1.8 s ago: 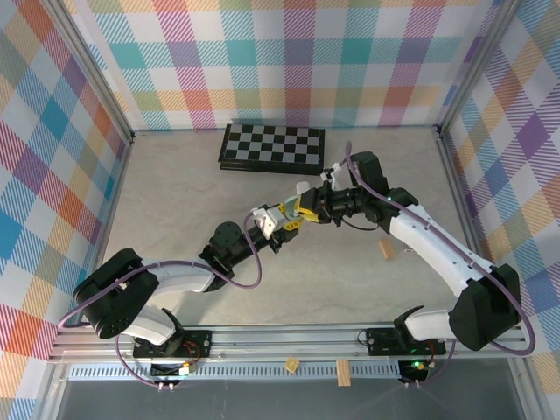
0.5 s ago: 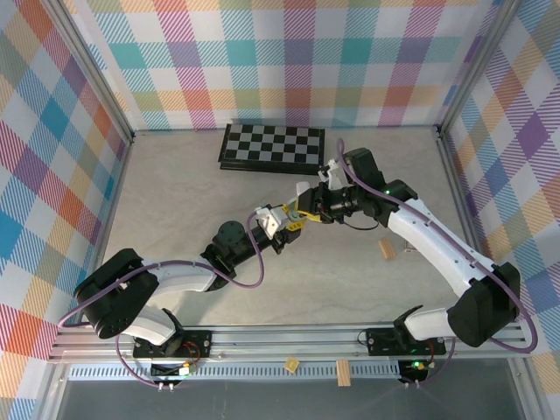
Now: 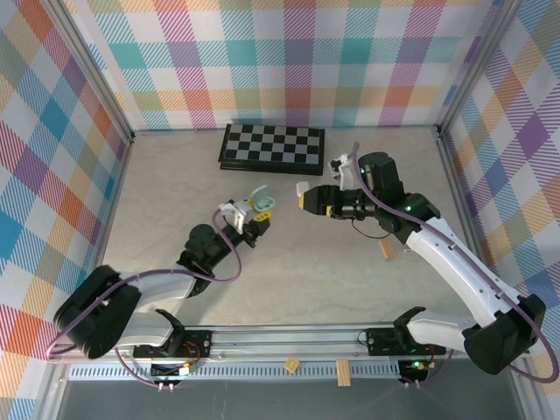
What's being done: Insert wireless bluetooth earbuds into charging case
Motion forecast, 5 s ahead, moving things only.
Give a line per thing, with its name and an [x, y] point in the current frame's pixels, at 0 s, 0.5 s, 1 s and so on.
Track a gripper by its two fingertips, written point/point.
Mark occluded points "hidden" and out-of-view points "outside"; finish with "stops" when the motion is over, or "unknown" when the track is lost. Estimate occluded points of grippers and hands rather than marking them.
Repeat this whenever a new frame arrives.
mint green charging case: [263, 199] [237, 199] [240, 204] [242, 205] stops
small mint earbud: hidden hidden hidden hidden hidden hidden [310, 240] [325, 249] [327, 248] [327, 250] [327, 256]
robot's left gripper: [263, 202]/[271, 209] [237, 201]/[247, 209] [239, 207]/[248, 215] [242, 208]/[251, 216] [241, 208]/[249, 216] [241, 208]/[250, 216] [244, 211]/[252, 219] stops
robot's right gripper: [300, 198]/[312, 199] [285, 196]/[300, 197] [266, 197]/[277, 196] [260, 199]/[269, 198] [263, 198]/[267, 198] [275, 207]/[278, 207] [318, 235]/[322, 236] [326, 237]/[337, 239] [313, 233]/[330, 231] [316, 243]/[328, 241] [319, 252]/[335, 249]

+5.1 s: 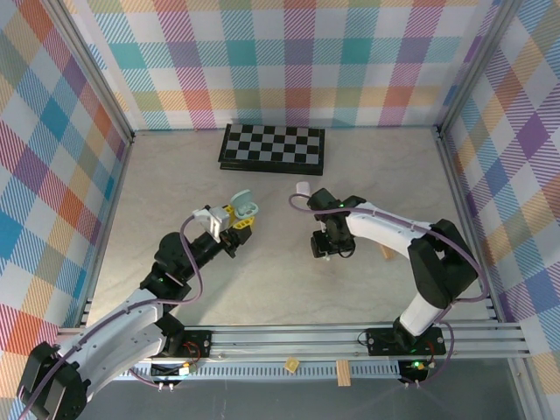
mint green charging case: [244, 206] [235, 205] [233, 205] [234, 206] [236, 206] [242, 208] [257, 213] [267, 215] [273, 215] stops
small mint earbud: [327, 257] hidden [328, 258] [328, 258] hidden hidden [295, 218] [287, 218] [279, 218] stops
robot's left gripper: [244, 208]/[252, 216] [234, 207]/[244, 215] [232, 209]/[241, 216] [232, 209]/[242, 216] [233, 209]/[243, 216] [240, 210]/[249, 218] [257, 215]/[264, 224] [270, 220]/[275, 231] [273, 218]/[277, 229] stops
robot's right gripper: [320, 250]/[335, 246] [319, 250]/[330, 245] [321, 253]/[331, 248] [324, 253]/[331, 250] [327, 253]/[332, 251] [324, 240]/[327, 239] [301, 218]/[303, 217] [284, 217]/[285, 215] [281, 217]/[282, 215] [279, 216]/[282, 213] [282, 213]/[284, 210]

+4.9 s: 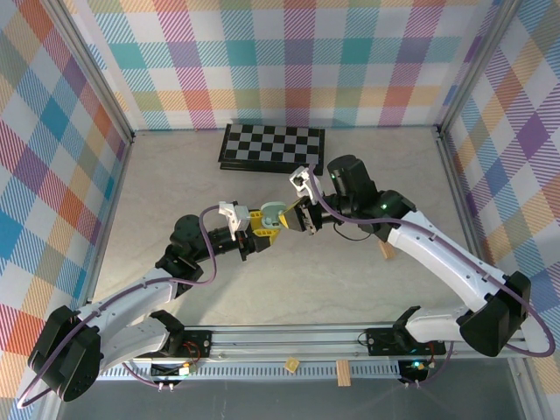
mint green charging case: [273, 215] [275, 215] [276, 214] [277, 215] [277, 215] [275, 213] [276, 211] [279, 208] [281, 206] stops
robot's left gripper: [274, 219]/[278, 229] [276, 218]/[280, 229] [276, 218]/[280, 228] [277, 219]/[281, 229] [276, 218]/[281, 229] [276, 216]/[280, 226] [276, 216]/[280, 227] [275, 213]/[280, 224] [282, 203]/[287, 214] [284, 203]/[289, 214] [279, 193]/[293, 224]
robot's right gripper: [281, 214]/[283, 211] [283, 215]/[285, 212] [281, 216]/[283, 213] [283, 218]/[286, 215] [280, 217]/[285, 212] [286, 214]/[300, 198] [279, 191]/[299, 178] [294, 199]/[312, 190] [287, 200]/[294, 205] [287, 198]/[289, 201] [291, 196]/[292, 198]

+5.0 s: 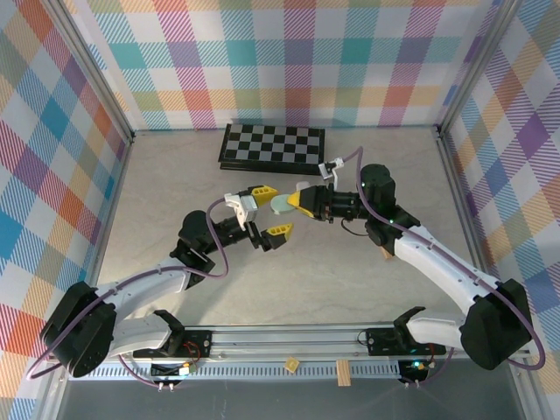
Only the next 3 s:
mint green charging case: [283, 204] [288, 212] [289, 230] stops
robot's left gripper: [279, 193]/[293, 224] [257, 206]/[276, 238] [252, 220]/[271, 248] [250, 219]/[271, 245] [210, 201]/[241, 215] [178, 203]/[210, 207] [183, 208]/[212, 209]
robot's right gripper: [291, 196]/[292, 198] [294, 205]/[297, 207] [293, 223]/[297, 224] [293, 217]/[308, 220] [336, 181]/[366, 176] [371, 201]/[401, 199] [372, 199]/[401, 198]

